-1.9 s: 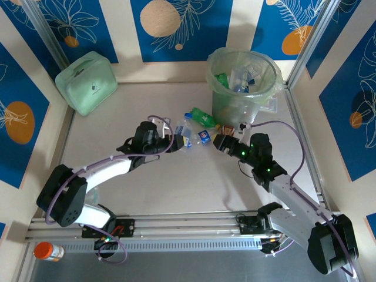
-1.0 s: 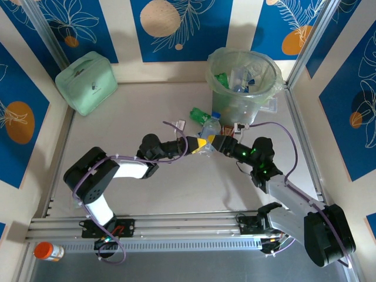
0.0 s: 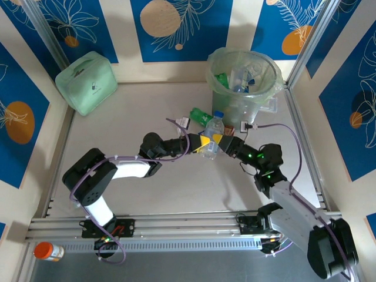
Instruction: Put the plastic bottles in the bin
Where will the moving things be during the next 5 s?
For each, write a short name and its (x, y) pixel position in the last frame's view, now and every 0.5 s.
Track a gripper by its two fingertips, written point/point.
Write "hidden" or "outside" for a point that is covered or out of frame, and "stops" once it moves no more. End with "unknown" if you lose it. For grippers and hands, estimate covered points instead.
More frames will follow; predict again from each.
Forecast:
clear water bottle with blue cap: (213, 136) (231, 109) (250, 70) (256, 64) (250, 75) (250, 77) stops
robot's left gripper: (211, 142)/(209, 140) (182, 134)/(193, 137) (163, 151)/(179, 156) (163, 151)/(179, 155) (163, 151)/(180, 155) (163, 151)/(179, 155) (161, 150)/(178, 154) stops
robot's right gripper: (214, 135)/(215, 135) (233, 109)/(238, 110) (248, 60)/(257, 63) (255, 67)/(264, 69) (248, 79)/(259, 80) (244, 77)/(261, 79) (244, 73)/(262, 73) (221, 114)/(237, 113) (217, 139)/(231, 140) (221, 138)/(234, 140) (221, 140)/(232, 142)

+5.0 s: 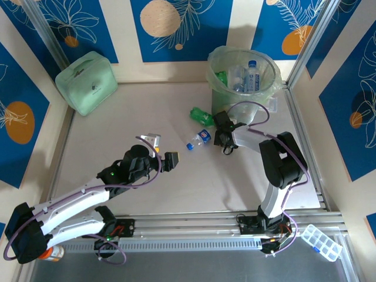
tea bottle with red and gold label: (226, 137) (223, 145) (219, 175) (221, 175) (222, 175) (222, 175) (232, 129) (241, 84) (251, 64) (235, 73) (227, 78)
robot's right gripper: (221, 140)/(233, 142) (218, 146)/(229, 147) (212, 178)/(225, 177) (210, 175)/(230, 173) (216, 168)/(234, 166) (214, 170)/(229, 169) (217, 162)/(228, 161) (239, 76)/(251, 77) (263, 52)/(273, 53) (222, 69)/(233, 66) (217, 75)/(232, 70)

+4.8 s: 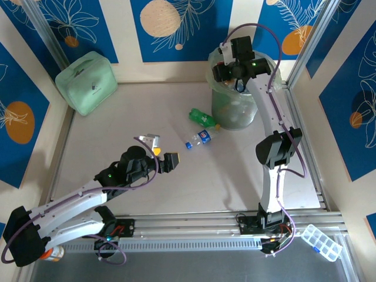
robot's left gripper: (161, 150)/(177, 154) (161, 150)/(177, 154) (161, 150)/(178, 154) (161, 151)/(178, 155) (165, 151)/(184, 157) (183, 138)/(201, 145) (186, 135)/(201, 145) (191, 139)/(199, 145) (187, 144)/(195, 149) (192, 148)/(199, 150) (204, 149)/(207, 150)
robot's right gripper: (219, 74)/(231, 70) (218, 68)/(235, 64) (221, 61)/(227, 61) (219, 67)/(230, 66) (226, 72)/(243, 71) (215, 138)/(227, 138) (227, 133)/(238, 133) (225, 133)/(236, 134) (224, 133)/(235, 134) (208, 137)/(218, 134) (204, 138)/(213, 136)

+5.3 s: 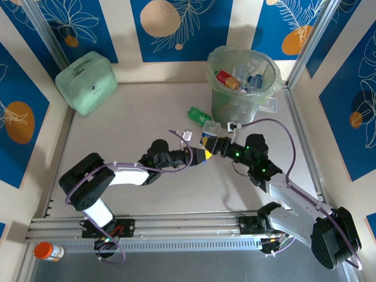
clear Pepsi bottle with blue label: (209, 140) (214, 131) (219, 122) (239, 65) (254, 63) (258, 72) (258, 77) stops
robot's left gripper: (208, 153)/(211, 154) (203, 154)/(209, 157) (162, 145)/(179, 149) (156, 150)/(173, 154) (155, 151)/(171, 154) (155, 152)/(172, 154) (155, 151)/(172, 154) (154, 151)/(173, 153) (172, 144)/(192, 138) (183, 124)/(199, 114) (192, 121)/(206, 111)
robot's right gripper: (204, 138)/(211, 138) (208, 137)/(213, 136) (210, 132)/(217, 129) (234, 63)/(246, 62) (257, 52)/(267, 53) (256, 70)/(270, 73) (255, 68)/(272, 71) (217, 113)/(231, 112) (220, 139)/(230, 139) (231, 134)/(241, 136) (240, 132)/(248, 136)

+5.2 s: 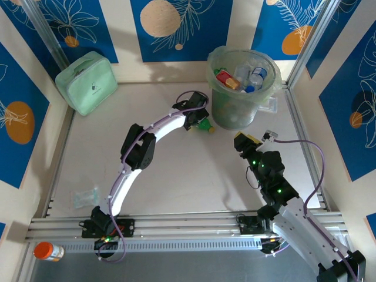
green bottle with yellow cap: (200, 122) (190, 130) (190, 142) (190, 152) (192, 152) (194, 149) (203, 145) (241, 92) (263, 56) (247, 61) (230, 58)
robot's left gripper: (190, 124)/(202, 115) (184, 129)/(194, 124) (186, 135)/(197, 139) (190, 147)/(197, 155) (193, 145)/(200, 154) (192, 145)/(202, 158) (162, 145)/(177, 154) (148, 155)/(163, 160) (147, 156)/(163, 160) (149, 156)/(165, 161) (151, 156)/(167, 161)
robot's right gripper: (240, 132)/(249, 136) (240, 133)/(249, 137) (226, 137)/(235, 139) (198, 143)/(207, 138) (191, 147)/(198, 141) (192, 146)/(198, 141) (201, 141)/(208, 136) (239, 85)/(251, 86) (271, 38)/(282, 46) (254, 45)/(259, 56) (237, 46)/(242, 56)

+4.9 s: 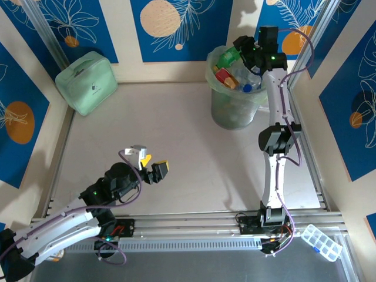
robot's left gripper: (151, 156)/(166, 161) (152, 156)/(167, 161) (152, 156)/(168, 162) (153, 157)/(168, 163) (153, 155)/(170, 162) (144, 151)/(162, 159) (133, 137)/(156, 145) (109, 137)/(130, 140) (111, 128)/(131, 130) (113, 131)/(133, 133) (113, 131)/(133, 133)
robot's right gripper: (237, 45)/(242, 55) (238, 43)/(248, 54) (240, 44)/(247, 49) (231, 47)/(234, 49) (231, 53)/(235, 55) (232, 70)/(251, 72) (233, 120)/(254, 119) (247, 139)/(268, 140) (238, 129)/(256, 128) (238, 129)/(256, 129) (240, 132)/(258, 132)

